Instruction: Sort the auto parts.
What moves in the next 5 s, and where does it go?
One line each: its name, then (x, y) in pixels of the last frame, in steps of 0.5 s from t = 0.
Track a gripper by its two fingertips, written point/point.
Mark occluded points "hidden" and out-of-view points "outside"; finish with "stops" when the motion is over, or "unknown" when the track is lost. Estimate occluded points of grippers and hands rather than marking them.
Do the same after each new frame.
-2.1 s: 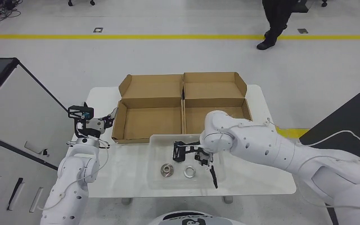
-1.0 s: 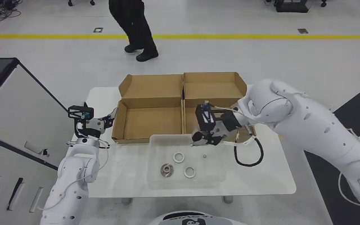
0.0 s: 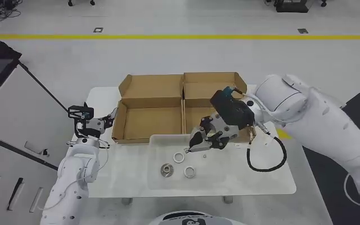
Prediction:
small silver bolt: (186, 150) (212, 133) (250, 134) (284, 129) (294, 117) (249, 100) (286, 88) (270, 91) (277, 96) (263, 98) (236, 98)
robot's right gripper: (187, 146)/(187, 146) (205, 118)/(205, 118) (254, 130)/(253, 130) (258, 127)/(257, 126) (286, 109)/(284, 108) (232, 98)/(231, 97) (286, 84)/(285, 84) (236, 91)/(235, 90) (270, 96)/(269, 95) (270, 95)/(269, 95) (225, 91)/(224, 91)

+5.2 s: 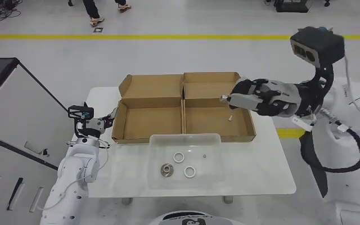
small silver bolt: (224, 98) (221, 99) (218, 100) (221, 106) (223, 106) (226, 105) (223, 107) (220, 111) (219, 116) (220, 121) (221, 125)
robot's right gripper: (224, 97)/(224, 97) (225, 96)/(225, 96) (219, 96)/(219, 96) (222, 107)/(222, 107) (225, 105)/(225, 105) (227, 105)/(227, 105) (224, 108)/(224, 108) (222, 111)/(222, 111) (220, 115)/(220, 115) (220, 118)/(220, 118) (216, 121)/(223, 117)

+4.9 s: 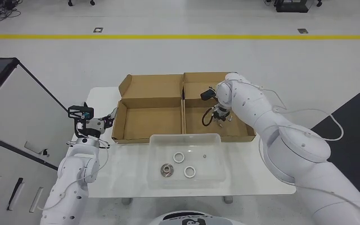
robot's right gripper: (217, 121)/(222, 118) (213, 115)/(225, 107) (203, 116)/(220, 97) (205, 128)/(221, 104) (199, 137)/(211, 108) (199, 160)/(204, 127) (202, 168)/(204, 134) (201, 166)/(203, 141) (201, 162)/(203, 144) (201, 160)/(204, 145) (202, 160)/(205, 147)

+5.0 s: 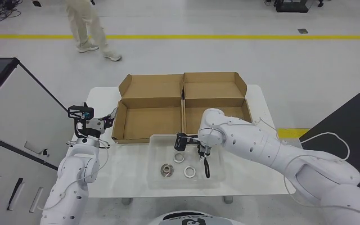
robot's right gripper: (202, 160)/(205, 147) (203, 160)/(205, 149) (202, 158)/(204, 145) (202, 158)/(205, 147) (202, 157)/(204, 148) (203, 153)/(203, 153) (202, 157)/(204, 148) (204, 156)/(206, 148) (206, 153)/(206, 152) (200, 153)/(200, 153) (189, 152)/(189, 152)

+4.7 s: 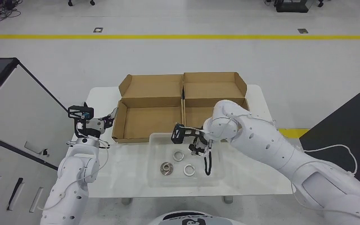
small silver bolt: (192, 154) (191, 152) (189, 150) (194, 143) (196, 143) (196, 143) (229, 126) (251, 115) (301, 112) (271, 109) (262, 105)
robot's right gripper: (194, 152)/(194, 152) (188, 153)/(188, 153) (188, 152)/(188, 152) (193, 141)/(193, 141) (195, 141)/(195, 141) (195, 141)/(194, 141) (222, 124)/(221, 124) (248, 111)/(247, 111) (296, 115)/(294, 115) (262, 107)/(261, 108) (253, 105)/(252, 105)

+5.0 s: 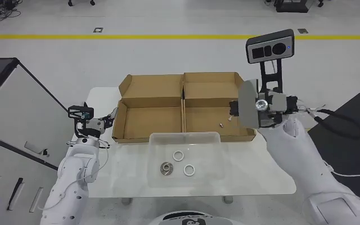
small silver bolt: (262, 105) (272, 89) (276, 94) (280, 98) (280, 100) (265, 94) (249, 89) (233, 86) (225, 98) (222, 109) (220, 109)
robot's right gripper: (253, 105)/(252, 105) (264, 89)/(263, 89) (236, 95)/(235, 96) (274, 101)/(273, 101) (274, 101)/(273, 101) (265, 94)/(264, 94) (258, 92)/(258, 92) (233, 84)/(233, 84) (226, 100)/(226, 100) (224, 111)/(224, 110) (220, 110)/(220, 110)

